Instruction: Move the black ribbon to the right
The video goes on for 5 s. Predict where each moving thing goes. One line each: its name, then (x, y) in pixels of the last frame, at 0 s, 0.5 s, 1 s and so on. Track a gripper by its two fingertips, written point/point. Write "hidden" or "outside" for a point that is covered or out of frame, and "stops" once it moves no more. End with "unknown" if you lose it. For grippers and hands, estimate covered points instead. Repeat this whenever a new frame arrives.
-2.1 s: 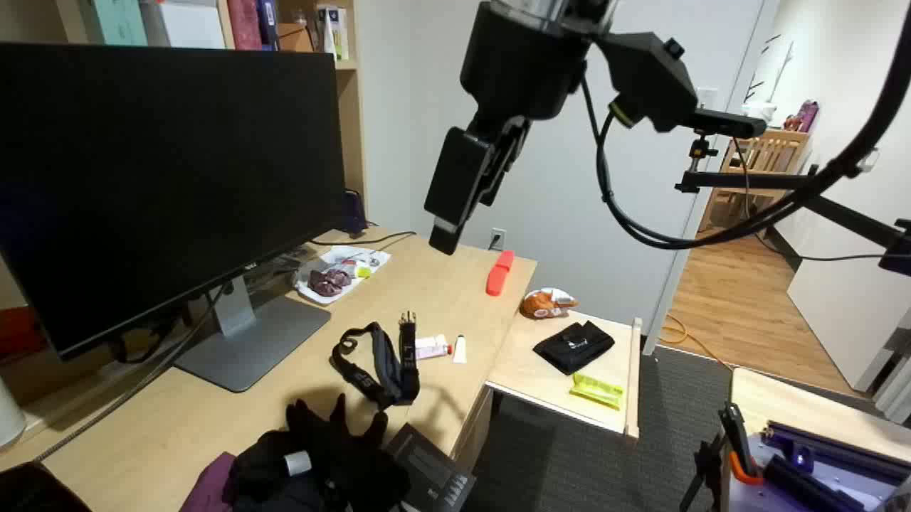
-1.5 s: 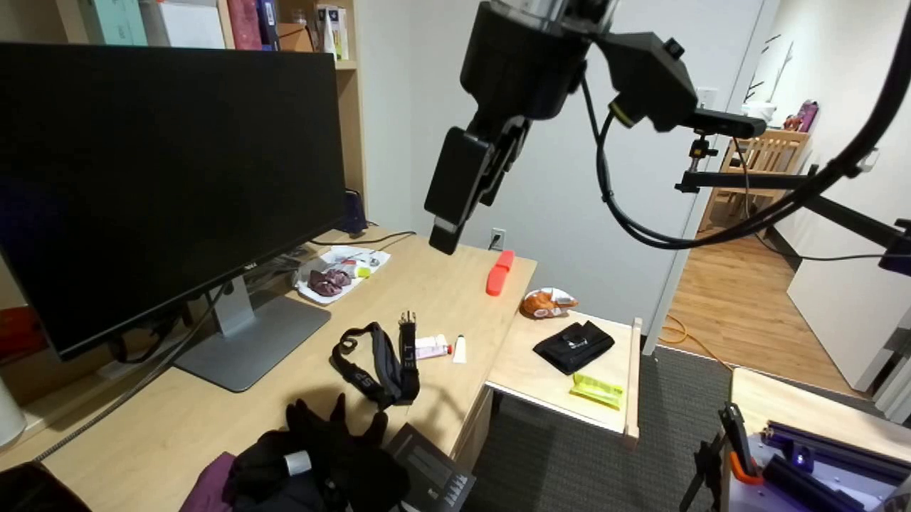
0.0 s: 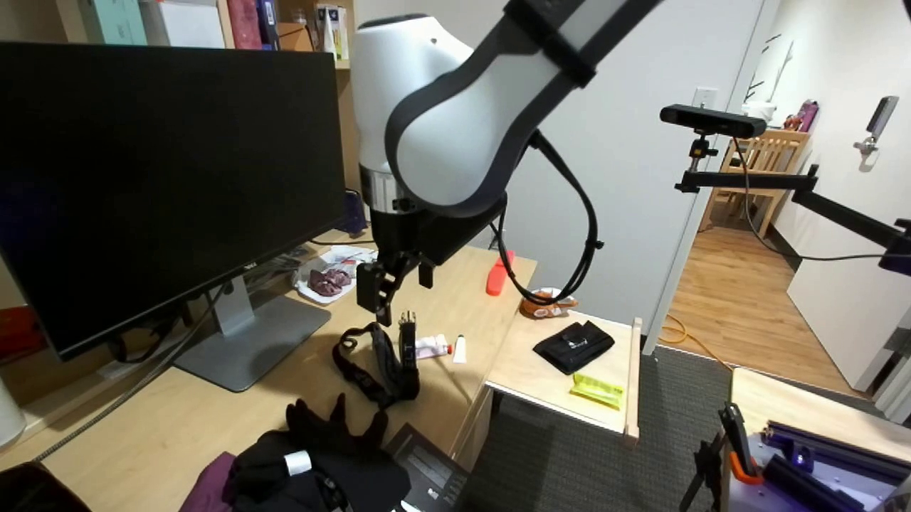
gripper: (425, 287)/(386, 321) (413, 310)/(370, 338) (402, 332)/(357, 355) (404, 342)/(360, 361) (407, 348)/(365, 364) (395, 357)/(363, 369) (381, 362)/(370, 367) (385, 357)/(382, 359) (402, 322)/(399, 324) (426, 310)/(412, 320) (440, 312)/(410, 336)

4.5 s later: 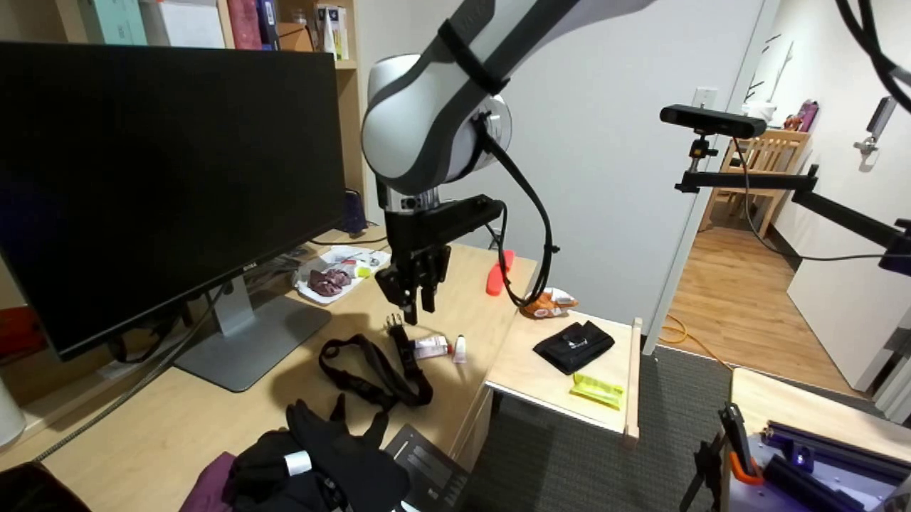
black ribbon strap with buckle: (377, 366) (377, 366) (377, 366) (376, 366) (372, 366) (370, 365) (363, 360) (355, 354) (376, 329) (424, 283) (419, 243)
white tube with red cap: (430, 351) (430, 351) (430, 351) (430, 351) (427, 352) (417, 355) (413, 357) stops
gripper: (428, 311)/(413, 321) (441, 312)/(409, 337) (435, 323)/(401, 350) (421, 340)/(387, 367) (413, 357)/(382, 383) (399, 361)/(384, 373) (388, 367)/(384, 371) (373, 346)/(368, 350) (395, 307)/(390, 311) (444, 243)/(440, 246) (425, 195)/(421, 198)

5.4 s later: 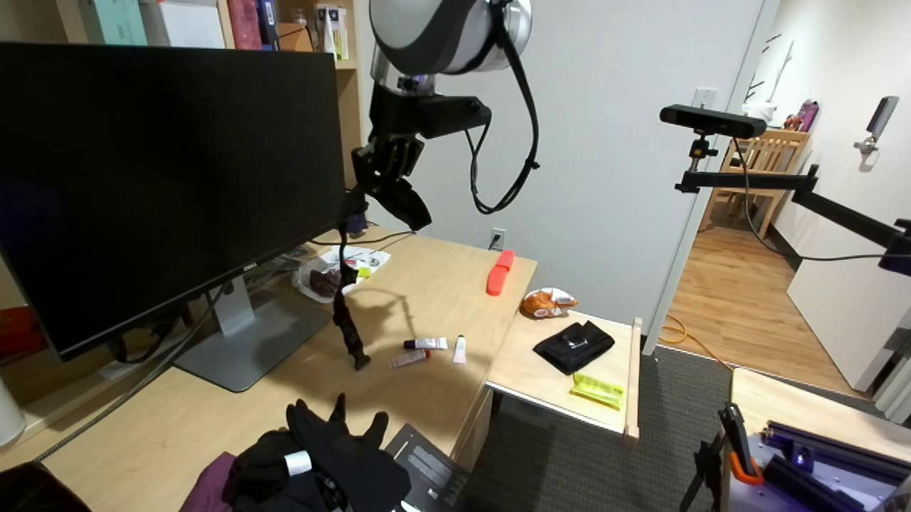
black ribbon strap with buckle: (374, 245) (360, 196) (394, 195) (408, 206) (415, 211) (431, 212) (444, 220) (447, 237) (448, 243) (447, 256) (447, 265)
gripper: (384, 199)/(379, 201) (369, 158)/(364, 158) (403, 158)/(398, 158) (427, 173)/(422, 174) (426, 175)/(422, 176) (439, 167)/(434, 167) (463, 195)/(459, 195) (465, 221)/(461, 221) (465, 225)/(461, 225) (467, 249)/(463, 248) (468, 265)/(465, 264)

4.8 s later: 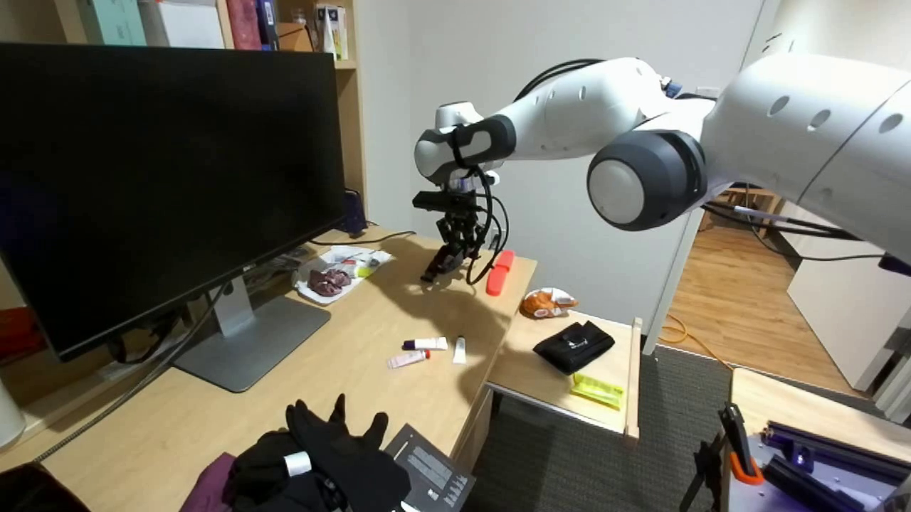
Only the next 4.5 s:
gripper: (467, 258)/(464, 257) (467, 276)/(463, 274) (462, 274)/(443, 269) (450, 247)/(418, 240) (454, 232)/(416, 235) (473, 228)/(438, 240) (468, 232)/(434, 246) (452, 268)/(422, 287) (442, 291)/(419, 313) (433, 290)/(409, 312)

